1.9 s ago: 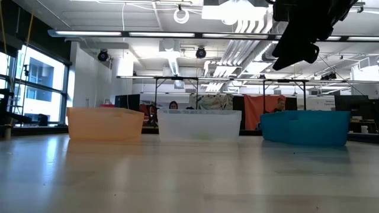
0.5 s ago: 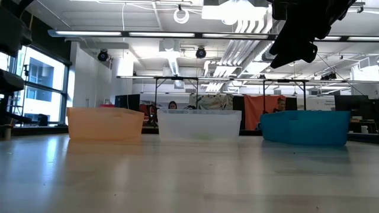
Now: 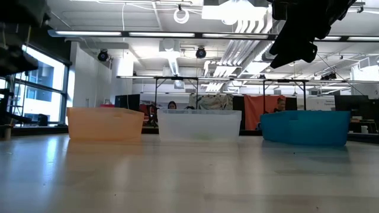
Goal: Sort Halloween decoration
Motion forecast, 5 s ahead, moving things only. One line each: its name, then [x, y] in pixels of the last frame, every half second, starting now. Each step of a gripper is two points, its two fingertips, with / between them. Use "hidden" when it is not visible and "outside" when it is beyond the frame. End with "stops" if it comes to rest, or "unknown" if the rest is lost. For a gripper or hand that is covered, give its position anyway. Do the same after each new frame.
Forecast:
robot's left gripper: outside outside outside [258, 41]/[258, 41] [302, 81]/[302, 81] [287, 109]/[287, 109] [283, 108]/[290, 107] [248, 76]/[255, 71] [222, 41]/[228, 30] [188, 2]/outside outside
robot's right gripper: [273, 54]/[273, 66] outside/[239, 13] outside outside outside outside outside outside outside outside [220, 28]/[227, 45]

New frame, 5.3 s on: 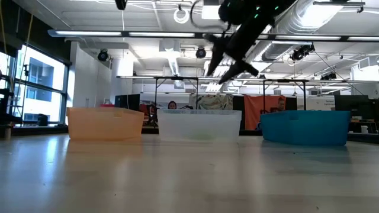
robot's left gripper: outside [166, 21]/[171, 10] [172, 37]/[176, 29] [166, 43]/[170, 36] [165, 45]/[169, 39] [162, 43]/[166, 36] [158, 40]/[161, 34] stops
robot's right gripper: [209, 77]/[219, 84] [215, 121]/[225, 124] [217, 124]/[228, 128] [217, 130]/[229, 133] [221, 138]/[230, 139] [227, 117]/[227, 117] [238, 72]/[238, 72] [275, 73]/[275, 73] [290, 96]/[290, 96] [300, 123]/[300, 123] [301, 134]/[301, 134]

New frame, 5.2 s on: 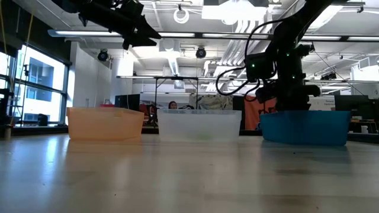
robot's left gripper: [156, 44]/[160, 38] [157, 44]/[160, 38] [155, 43]/[159, 38] [153, 45]/[158, 38] [153, 45]/[158, 38] [153, 45]/[158, 38] [153, 36]/[157, 29] [153, 29]/[157, 22] stops
robot's right gripper: [296, 135]/[296, 135] [309, 134]/[306, 135] [284, 103]/[282, 107] [209, 97]/[219, 102] [208, 128]/[216, 129] [207, 135]/[213, 135] [218, 120]/[218, 120] [247, 93]/[247, 93] [304, 109]/[304, 109] [297, 131]/[297, 131] [291, 138]/[291, 138]

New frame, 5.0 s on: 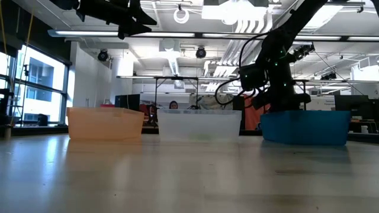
black toy spider: hidden hidden hidden hidden hidden hidden hidden hidden [326, 57] [316, 97] [303, 149]
black toy spider: hidden hidden hidden hidden hidden hidden hidden hidden [325, 54] [307, 55] [287, 60]
robot's right gripper: [291, 138]/[291, 138] [284, 112]/[280, 116] [245, 79]/[248, 88] outside outside outside outside outside [368, 92]/[368, 92] [317, 52]/[317, 52] [273, 48]/[273, 48]

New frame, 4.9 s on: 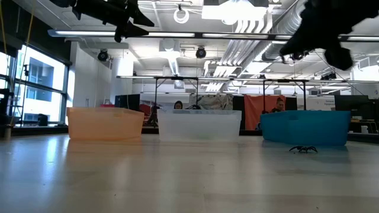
black toy spider: [283, 57] [301, 73] [296, 84] [292, 95] [288, 105] [288, 106] hidden hidden hidden hidden hidden
robot's right gripper: [281, 53]/[281, 53] [298, 71]/[298, 71] [290, 92]/[290, 92] [300, 103]/[300, 103] [284, 103]/[284, 103] [286, 103]/[286, 103] [300, 117]/[300, 117] [299, 125]/[299, 125] [300, 133]/[300, 133] [300, 136]/[300, 136] [300, 136]/[301, 137]

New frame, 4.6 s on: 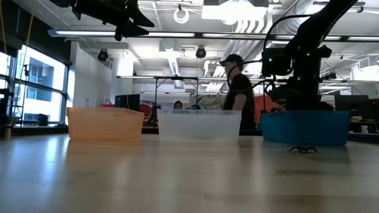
robot's left gripper: [149, 33]/[154, 26] [149, 33]/[154, 26] [149, 33]/[154, 26] [149, 33]/[154, 26] [149, 33]/[154, 26] [150, 29]/[154, 20] [172, 73]/[179, 65] [187, 120]/[194, 115] [189, 132]/[195, 129] [193, 126]/[193, 126] [195, 117]/[195, 117]
robot's right gripper: [300, 136]/[300, 136] [299, 136]/[301, 137] [290, 112]/[302, 116] [272, 84]/[281, 88] [276, 67]/[282, 72] [259, 44]/[263, 53] [246, 50]/[251, 59] [239, 68]/[245, 76] [238, 71]/[246, 79] stops

